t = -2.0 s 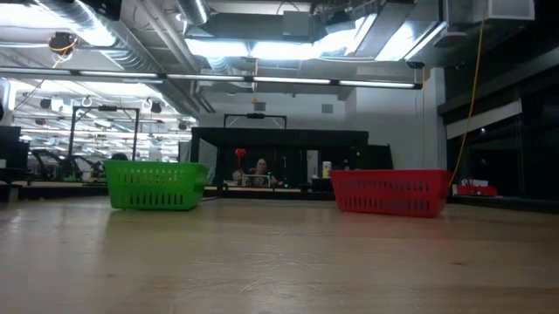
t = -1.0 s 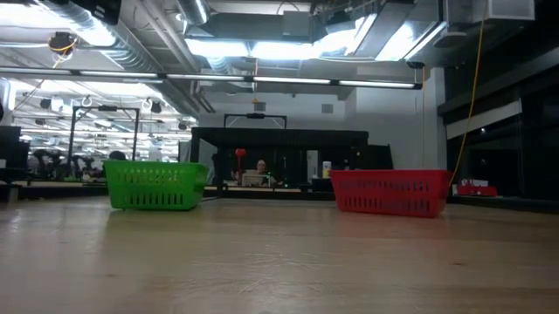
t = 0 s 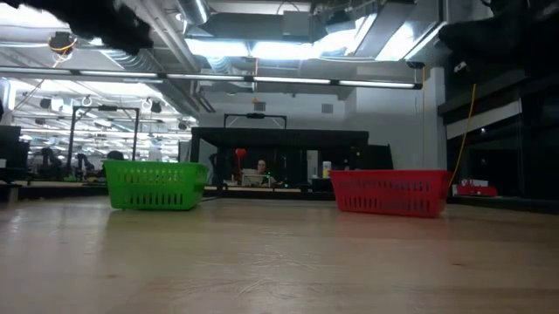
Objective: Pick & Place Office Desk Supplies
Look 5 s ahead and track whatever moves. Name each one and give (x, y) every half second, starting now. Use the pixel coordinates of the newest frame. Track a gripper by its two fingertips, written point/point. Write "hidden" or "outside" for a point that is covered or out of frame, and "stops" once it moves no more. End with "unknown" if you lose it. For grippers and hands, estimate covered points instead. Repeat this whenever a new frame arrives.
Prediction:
robot's left gripper: (157, 54)/(154, 53) (177, 110)/(178, 108) (154, 126)/(162, 121) (137, 160)/(150, 156) (151, 147)/(164, 141) (158, 124)/(170, 119) (143, 129)/(156, 126) (131, 134)/(144, 131) (111, 149)/(127, 147) (120, 168)/(136, 168) (126, 177)/(139, 178)
robot's right gripper: (437, 35)/(436, 36) (424, 29)/(424, 31) (425, 44)/(425, 45) (425, 46)/(425, 47) (425, 49)/(426, 50) (424, 42)/(425, 44) (426, 37)/(426, 38) (424, 45)/(425, 47) (425, 32)/(427, 44) (427, 25)/(427, 39) (427, 24)/(427, 38)

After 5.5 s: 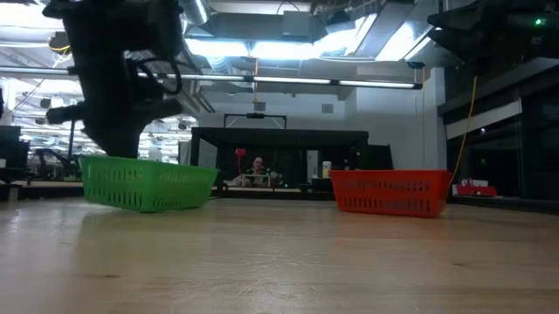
green plastic basket: (147, 183) (197, 113) (231, 81) (233, 101) (231, 108) (230, 114) stops
robot's left gripper: (135, 173)/(135, 173) (186, 107)/(186, 107) (214, 76)/(214, 76) (216, 96)/(216, 96) (216, 116)/(216, 116) (208, 121)/(208, 121) (213, 120)/(218, 119) (208, 110)/(222, 107) (248, 41)/(258, 29) (305, 3)/outside (389, 52)/(408, 46)

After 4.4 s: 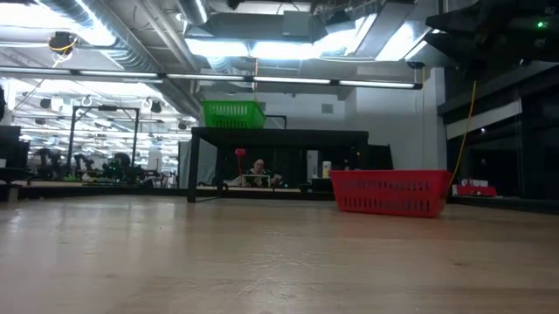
red plastic basket: (390, 192) (390, 192) (390, 192) (390, 192) (389, 190) (379, 183) (378, 171) (354, 171) (318, 178) (291, 184) (274, 188)
robot's left gripper: outside (377, 36)/(392, 30) (398, 117)/(421, 115) (414, 148)/(439, 144) (427, 159)/(453, 153) (406, 191)/(430, 189) (392, 192)/(400, 192) (362, 148)/(362, 148) (281, 165)/(281, 165) (244, 164)/(246, 164) (288, 127)/(304, 127)
robot's right gripper: (425, 26)/(423, 41) (424, 29)/(422, 44) (422, 49)/(428, 57) (424, 50)/(430, 59) (424, 48)/(429, 57) (424, 45)/(428, 55) (424, 45)/(428, 55) (424, 41)/(428, 52) (424, 39)/(428, 50) (425, 33)/(426, 46) (425, 33)/(426, 46)

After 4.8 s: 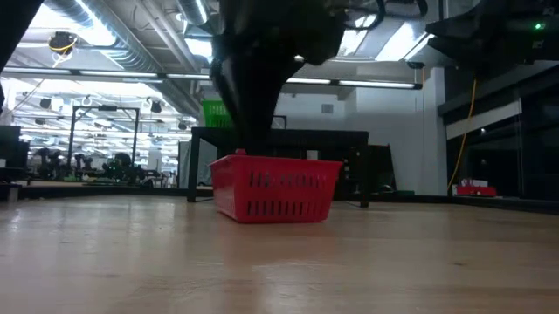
red plastic basket: (274, 188) (274, 188) (274, 188) (281, 172) (307, 84) (293, 60) (289, 86) (289, 101) (288, 108) (286, 110) (285, 112)
robot's left gripper: (250, 151)/(258, 153) (301, 137)/(320, 138) (294, 170)/(312, 174) (288, 207)/(290, 209) (310, 89)/(310, 89) (287, 69)/(287, 69) (282, 96)/(282, 96) (285, 112)/(285, 112) (280, 117)/(280, 117) stops

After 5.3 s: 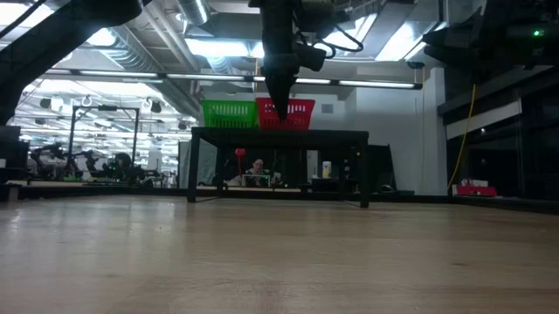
robot's left gripper: (279, 119)/(279, 119) (284, 117)/(285, 118) (276, 118)/(276, 119) (276, 117)/(277, 118) (279, 112)/(280, 115) (279, 108)/(280, 113) (280, 82)/(283, 85) outside outside (207, 11)/outside (175, 66)/(168, 54)
robot's right gripper: (421, 43)/(423, 54) (421, 43)/(423, 54) (421, 43)/(423, 54) (421, 43)/(423, 54) (422, 40)/(422, 51) (422, 40)/(422, 51) (422, 40)/(422, 51) (421, 43)/(421, 54) (423, 36)/(421, 49) (445, 17)/(427, 39) (433, 46)/(417, 69)

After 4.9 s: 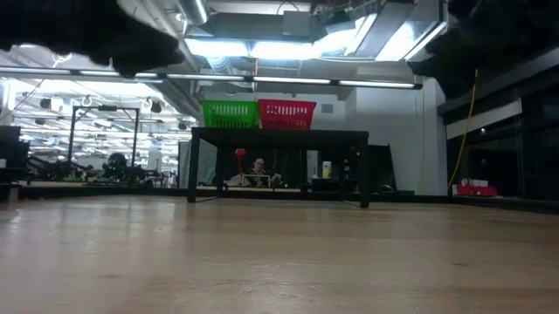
black plastic basket: hidden hidden hidden hidden hidden hidden hidden hidden hidden (468, 41) (410, 39)
robot's left gripper: (183, 55)/(178, 42) (166, 71)/(158, 61) (167, 59)/(156, 49) (166, 55)/(152, 44) (141, 93)/(127, 84) (112, 116)/(84, 108) (118, 112)/(92, 106) (118, 113)/(93, 106) (118, 118)/(94, 112) (118, 119)/(94, 114) (117, 123)/(93, 119)
robot's right gripper: (424, 53)/(411, 73) outside/(477, 1) outside outside outside outside outside outside outside (468, 14)/(466, 14) outside

